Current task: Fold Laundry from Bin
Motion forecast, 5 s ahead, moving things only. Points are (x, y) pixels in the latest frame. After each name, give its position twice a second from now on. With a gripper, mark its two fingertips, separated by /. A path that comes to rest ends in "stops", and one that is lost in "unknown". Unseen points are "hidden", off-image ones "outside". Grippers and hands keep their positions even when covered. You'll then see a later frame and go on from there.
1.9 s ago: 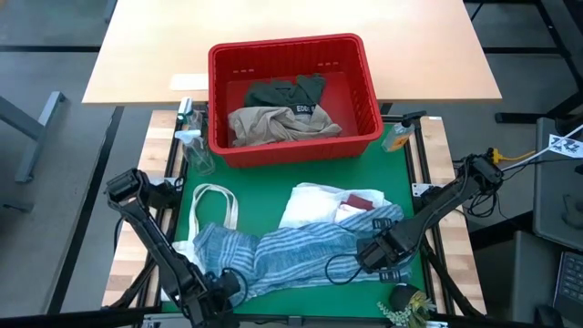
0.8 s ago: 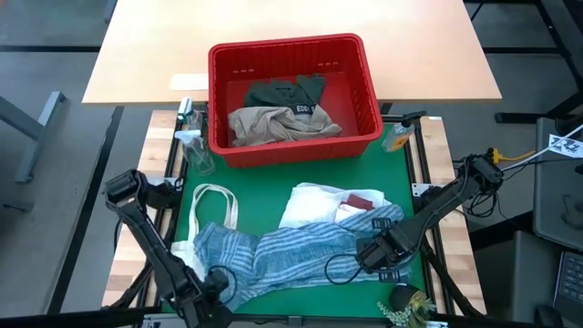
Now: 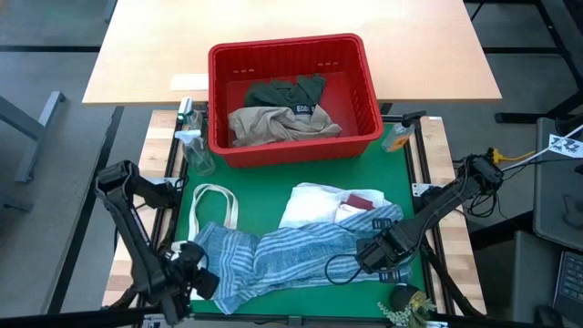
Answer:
blue striped shirt: (301, 257) (301, 257) (301, 257) (301, 257) (301, 257) (301, 257) (301, 257) (303, 257) (310, 256) (334, 252) (351, 249)
robot's left gripper: (196, 267)/(205, 273) (202, 263)/(211, 269) (194, 263)/(206, 268) (195, 272)/(206, 277) (203, 264)/(214, 268) (204, 264)/(214, 267) (207, 265)/(212, 267) (204, 266)/(205, 266) (228, 264)/(228, 264) (295, 257)/(296, 258) (358, 241)/(359, 241)
robot's right gripper: (381, 259)/(380, 251) (381, 260)/(380, 251) (381, 260)/(380, 251) (381, 260)/(380, 251) (381, 260)/(380, 251) (381, 260)/(380, 251) (381, 260)/(380, 251) (381, 260)/(380, 251) (373, 247)/(372, 238) (381, 237)/(380, 228) (390, 220)/(389, 210)

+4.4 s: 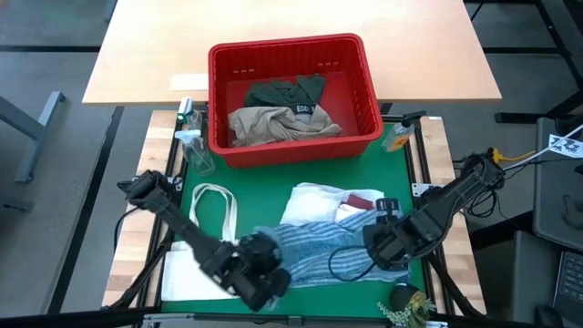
blue striped shirt: (330, 252) (350, 250) (356, 249) stops
robot's left gripper: (280, 260)/(280, 260) (348, 240)/(348, 241) (373, 238)/(373, 239) (373, 236)/(374, 239) (374, 230)/(378, 240) (379, 230)/(381, 239) (373, 230)/(373, 239) (344, 245)/(344, 252) (332, 246)/(333, 253) (307, 246)/(308, 253) (301, 249)/(302, 255)
robot's right gripper: (379, 239)/(378, 230) (388, 223)/(388, 213) (390, 217)/(389, 207) (390, 217)/(389, 207) (390, 217)/(389, 207) (389, 219)/(388, 209) (384, 242)/(382, 232) (367, 262)/(364, 252) (351, 260)/(348, 251) (366, 247)/(362, 240) (381, 240)/(378, 232)

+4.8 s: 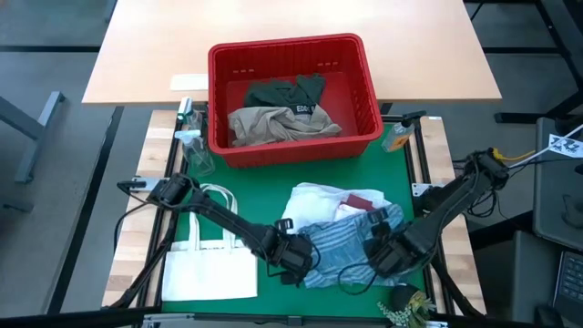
robot's left gripper: (297, 248)/(298, 254) (313, 247)/(314, 254) (317, 248)/(318, 254) (316, 246)/(317, 253) (314, 230)/(316, 237) (315, 236)/(317, 242) (323, 231)/(326, 237) (336, 242)/(337, 249) (336, 277)/(336, 284) (331, 278)/(331, 285) (331, 278)/(332, 285)
robot's right gripper: (376, 243)/(373, 235) (389, 241)/(386, 233) (405, 226)/(404, 218) (406, 228)/(405, 219) (380, 236)/(379, 227) (392, 231)/(391, 223) (398, 233)/(397, 225) (392, 247)/(391, 239) (394, 282)/(392, 273) (412, 276)/(411, 268) (416, 277)/(414, 269)

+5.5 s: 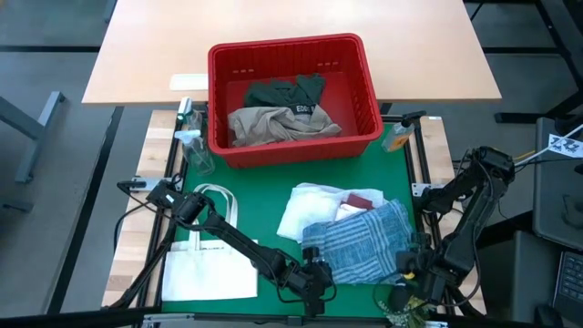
robot's left gripper: (331, 278)/(332, 285) (331, 278)/(332, 285) (331, 278)/(332, 285) (331, 278)/(332, 285) (329, 277)/(330, 284) (336, 280)/(336, 287) (341, 279)/(342, 286) (340, 277)/(341, 287) (343, 261)/(347, 276) (314, 275)/(321, 286) (300, 261)/(308, 272)
robot's right gripper: (410, 272)/(410, 263) (408, 264)/(411, 257) (402, 266)/(405, 259) (402, 262)/(403, 261) (411, 261)/(411, 261) (412, 261)/(412, 260) (414, 262)/(415, 261) (419, 266)/(422, 256) (415, 258)/(419, 247) stops

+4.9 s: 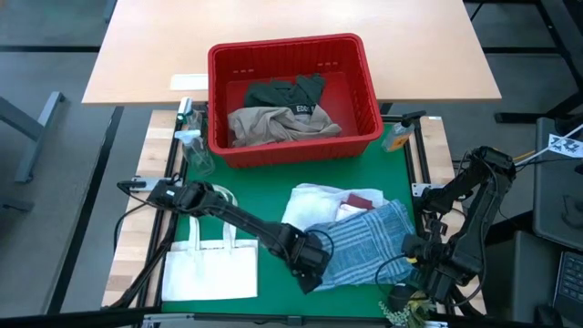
blue striped shirt: (359, 247) (359, 247) (359, 247) (354, 251) (340, 260) (335, 264) stops
folded white and maroon laundry: (334, 215) (334, 215) (334, 215) (331, 216) (322, 218) (317, 220) stops
robot's left gripper: (298, 263)/(306, 275) (309, 255)/(318, 265) (308, 254)/(317, 263) (309, 261)/(310, 261) (289, 262)/(289, 262) (278, 267)/(278, 267) (278, 266)/(279, 268) stops
robot's right gripper: (414, 255)/(418, 244) (414, 255)/(417, 244) (414, 256)/(417, 245) (411, 254)/(415, 243) (411, 254)/(415, 243) (395, 264)/(397, 252) (394, 269)/(397, 257) (397, 272)/(399, 260) (392, 272)/(397, 263) (381, 279)/(386, 272) (388, 286)/(393, 279)

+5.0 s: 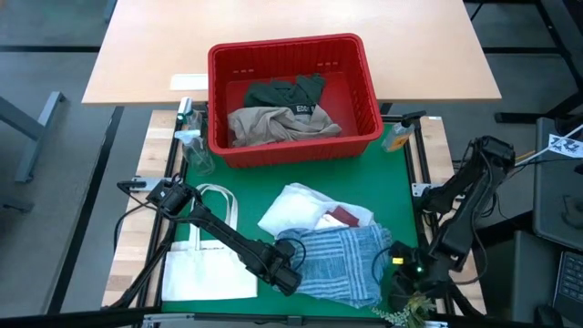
robot's left gripper: (277, 265)/(282, 271) (278, 266)/(283, 271) (279, 266)/(285, 272) (281, 265)/(286, 270) (281, 265)/(286, 270) (284, 270)/(285, 270) (297, 280)/(297, 281) (311, 280)/(311, 280) (324, 273)/(324, 273) (311, 278)/(311, 278) (310, 271)/(310, 271)
robot's right gripper: (388, 286)/(393, 279) (382, 262)/(388, 256) (377, 257)/(384, 252) (370, 256)/(378, 251) (370, 256)/(372, 254) (365, 265)/(366, 265) (367, 276)/(367, 276) (370, 269)/(370, 269) (366, 266)/(366, 266) (367, 280)/(367, 279) (366, 279)/(367, 276)

